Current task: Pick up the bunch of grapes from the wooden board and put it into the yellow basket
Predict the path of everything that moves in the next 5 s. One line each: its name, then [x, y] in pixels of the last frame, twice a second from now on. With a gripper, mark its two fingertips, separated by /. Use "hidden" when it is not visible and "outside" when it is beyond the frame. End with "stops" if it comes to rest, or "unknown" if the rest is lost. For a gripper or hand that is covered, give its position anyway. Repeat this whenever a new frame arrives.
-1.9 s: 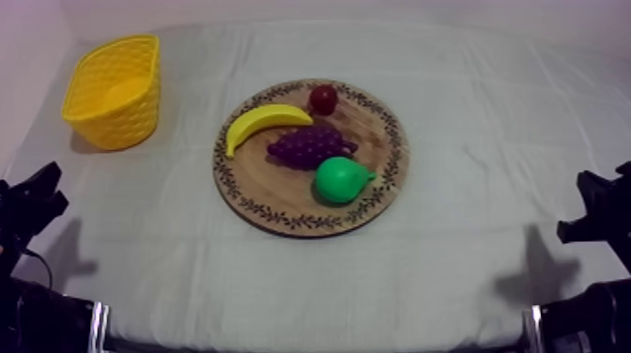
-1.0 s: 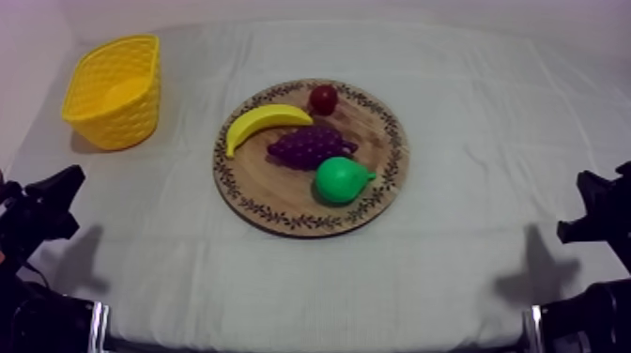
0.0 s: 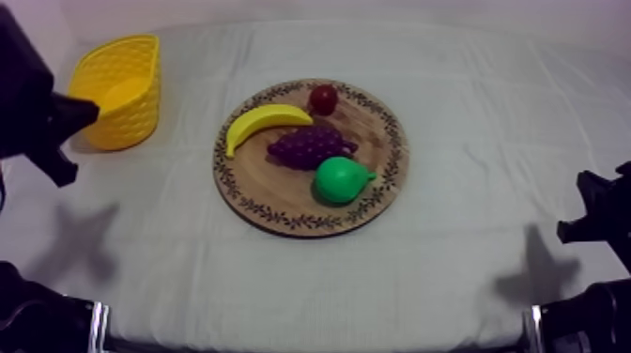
robot's left gripper: [93, 122]/[93, 122] [160, 77]/[160, 77] [253, 83]/[253, 83] [302, 89]/[302, 89] [298, 86]/[307, 107] [287, 92]/[303, 126] [290, 114]/[306, 151] [297, 123]/[313, 160] [296, 127]/[312, 162] [296, 134]/[312, 165] [291, 131]/[308, 161]

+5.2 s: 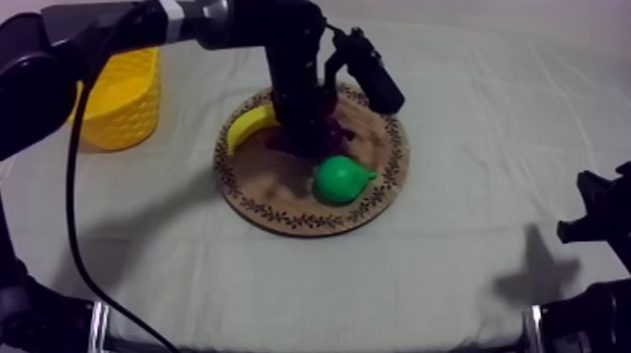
purple bunch of grapes: [310, 138] [308, 107] [289, 83] [228, 41] [158, 28] [90, 32] [91, 51] [110, 73] [112, 84] [110, 92] [109, 99]
robot's left gripper: [290, 124]/[308, 154] [286, 94]/[306, 127] [262, 75]/[285, 106] [209, 36]/[236, 56] [120, 32]/[150, 38] [62, 43]/[92, 39] [71, 59]/[101, 54] [93, 86]/[122, 82] [95, 88]/[130, 84] [83, 81]/[121, 75] [78, 68]/[98, 64]

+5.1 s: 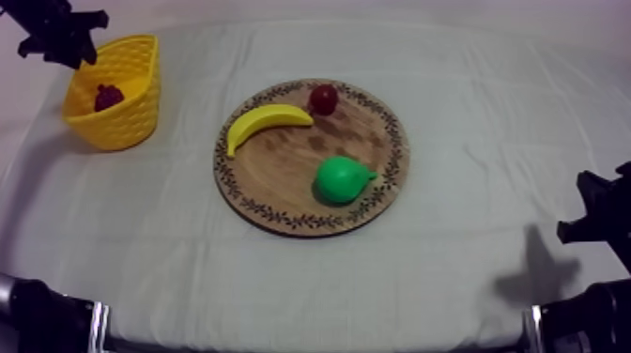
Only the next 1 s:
robot's left gripper: [75, 69]/[93, 65] [52, 81]/[53, 81] [46, 128]/[46, 128]

